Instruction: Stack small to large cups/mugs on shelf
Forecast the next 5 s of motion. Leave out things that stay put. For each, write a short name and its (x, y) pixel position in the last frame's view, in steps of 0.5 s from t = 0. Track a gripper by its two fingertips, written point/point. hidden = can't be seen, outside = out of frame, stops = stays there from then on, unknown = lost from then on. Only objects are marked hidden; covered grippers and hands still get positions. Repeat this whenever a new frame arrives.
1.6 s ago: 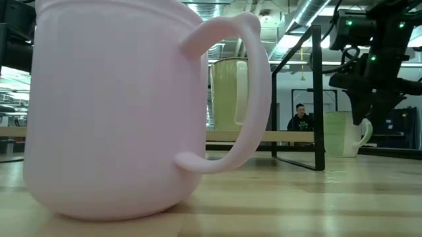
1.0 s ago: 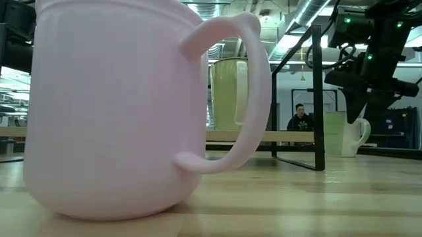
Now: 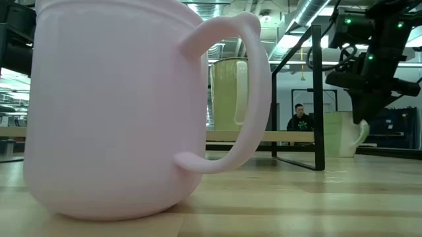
robot's right gripper: (355, 124)/(361, 124) (356, 124)/(363, 124) (355, 124)/(363, 124) (353, 124)/(366, 125) (351, 123)/(367, 125) (351, 124)/(368, 125) (356, 134)/(373, 133) (354, 134)/(371, 132) (353, 134)/(370, 133) (352, 134)/(369, 133) (349, 128)/(365, 127)

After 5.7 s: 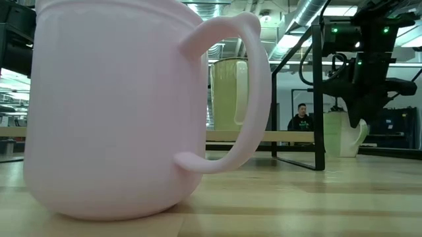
green and white mug: (342, 134) (342, 134) (342, 134) (337, 128) (324, 104) (311, 76) (286, 48) (253, 32) (213, 24) hidden hidden
robot's right gripper: (352, 128)/(360, 127) (353, 127)/(359, 127) (353, 127)/(358, 127) (347, 122)/(352, 122) (337, 95)/(342, 96) (323, 65)/(328, 67) (300, 39)/(305, 42) (269, 26)/(273, 30) (228, 8)/(232, 12) (200, 29)/(204, 32) (193, 23)/(198, 27)

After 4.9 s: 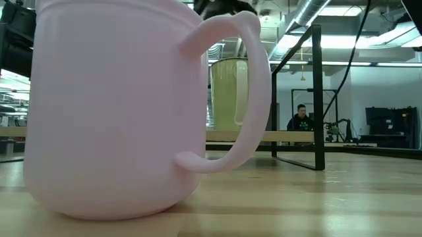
robot's right gripper: (193, 25)/(198, 30) (191, 14)/(197, 20) (191, 13)/(197, 18) (192, 32)/(197, 36) (193, 53)/(198, 56) (177, 89)/(182, 91) (171, 107)/(177, 109) (180, 112)/(185, 114) (179, 112)/(186, 114) (178, 111)/(185, 113) (175, 110)/(185, 113)

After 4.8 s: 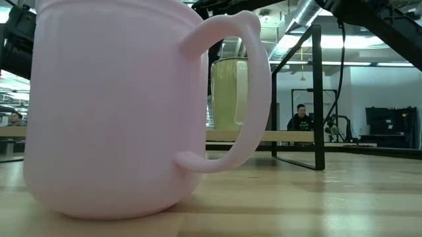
robot's right gripper: (177, 110)/(184, 113) (173, 109)/(186, 114) (176, 110)/(190, 115) (178, 111)/(193, 116) (185, 114)/(199, 118) (181, 113)/(196, 118) (170, 108)/(185, 114) (171, 108)/(186, 114) (177, 111)/(191, 116) (187, 78)/(199, 83) (231, 22)/(236, 26)

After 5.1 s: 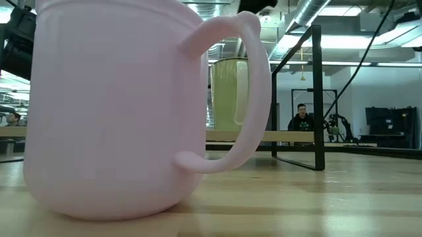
robot's left gripper: (93, 100)/(104, 97) (93, 99)/(104, 96) (93, 98)/(104, 96) (93, 98)/(105, 96) (93, 98)/(105, 96) (93, 98)/(105, 96) (93, 98)/(104, 96) (93, 98)/(104, 96) (93, 98)/(104, 96) (102, 81)/(111, 78) (115, 64)/(123, 57)
robot's right gripper: (238, 19)/(243, 23) (271, 12)/(273, 15) (280, 29)/(280, 32) (285, 64)/(283, 70) (300, 62)/(300, 68) (310, 70)/(310, 75) (313, 75)/(313, 80) (319, 60)/(319, 65) (321, 69)/(321, 75) stops

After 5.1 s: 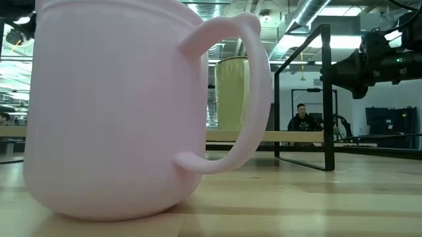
robot's left gripper: (122, 68)/(129, 61) (148, 77)/(154, 69) (158, 88)/(162, 82) (157, 105)/(161, 104) (155, 116)/(160, 116) (156, 116)/(161, 116) (157, 116)/(160, 116) (158, 116)/(159, 116) (159, 116)/(159, 116) (159, 112)/(159, 112) (159, 93)/(159, 93)

